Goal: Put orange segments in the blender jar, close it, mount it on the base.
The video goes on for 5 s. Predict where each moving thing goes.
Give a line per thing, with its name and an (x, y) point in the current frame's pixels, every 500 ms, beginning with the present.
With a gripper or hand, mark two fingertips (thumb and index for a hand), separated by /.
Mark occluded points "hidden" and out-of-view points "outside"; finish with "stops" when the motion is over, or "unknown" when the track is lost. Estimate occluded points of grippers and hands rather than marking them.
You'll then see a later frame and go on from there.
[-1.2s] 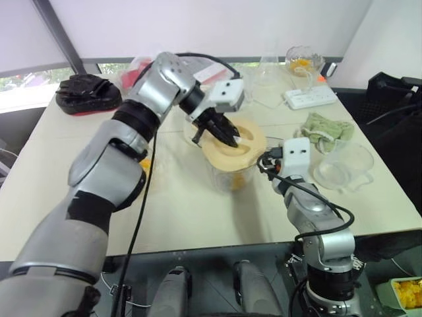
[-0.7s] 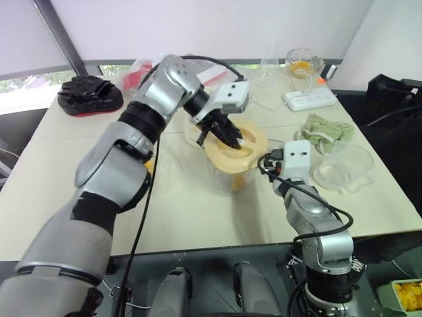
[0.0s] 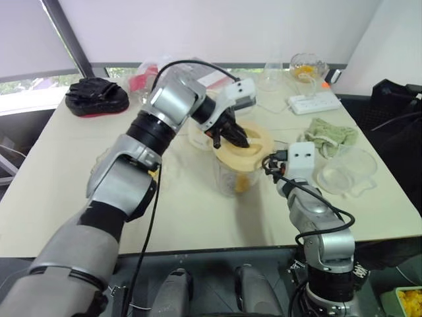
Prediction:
clear blender jar: (243, 164) (240, 163) (237, 161) (238, 153) (239, 144) (239, 137) (238, 137) (240, 137) (241, 138) (258, 116) (271, 70)
yellow blender lid: (243, 147) (239, 145) (235, 143) (235, 134) (237, 125) (238, 118) (237, 118) (239, 118) (240, 119) (260, 97) (275, 38)
left gripper: (247, 137)/(249, 147) (246, 135)/(248, 152) (258, 97)/(267, 116) (233, 93)/(246, 107) (199, 99)/(214, 109) (172, 105)/(189, 111) (174, 108)/(191, 113) (176, 108)/(194, 113) (177, 106)/(195, 112) (177, 106)/(194, 112) (176, 115)/(193, 121)
right gripper: (270, 160)/(278, 157) (267, 159)/(275, 156) (265, 157)/(273, 153) (265, 149)/(273, 145) (265, 141)/(273, 137) (264, 134)/(276, 130) (262, 137)/(282, 134) (266, 141)/(279, 137) (268, 140)/(276, 137) (286, 127)/(294, 125) (308, 72)/(316, 70)
human hand: outside outside outside outside outside (411, 117)/(406, 113) (403, 118)/(396, 114) (399, 115)/(394, 112) (390, 107)/(387, 108) (378, 102)/(374, 105) (383, 105)/(379, 108)

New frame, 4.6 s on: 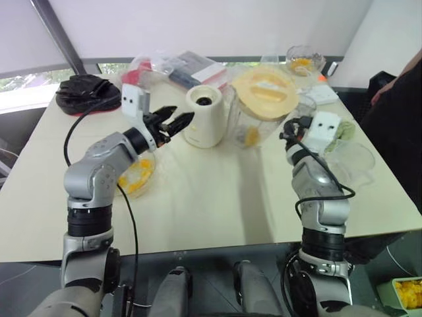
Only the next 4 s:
clear blender jar: (262, 111) (274, 59) (231, 28) (219, 44) (204, 53) (205, 62) (203, 68) stops
yellow blender lid: (266, 91) (278, 24) (229, 1) (213, 3) (198, 5) (200, 20) (199, 28) stops
left gripper: (177, 106)/(194, 112) (176, 117)/(193, 123) (171, 131)/(190, 137) (156, 137)/(175, 141) (154, 145)/(173, 149) (152, 143)/(171, 147) (151, 141)/(170, 146) (149, 141)/(168, 145) (147, 141)/(166, 145)
right gripper: (291, 124)/(299, 122) (312, 59)/(320, 57) (266, 15)/(275, 12) (249, 33)/(257, 30) (235, 38)/(243, 36) (234, 53)/(243, 51) (232, 66)/(244, 63) (233, 83)/(253, 76) (235, 100)/(262, 90)
human hand: (376, 102)/(372, 104) (384, 106)/(380, 109) (390, 108)/(386, 111) (390, 106)/(383, 106) (390, 106)/(384, 105) (387, 106)/(381, 106) stops

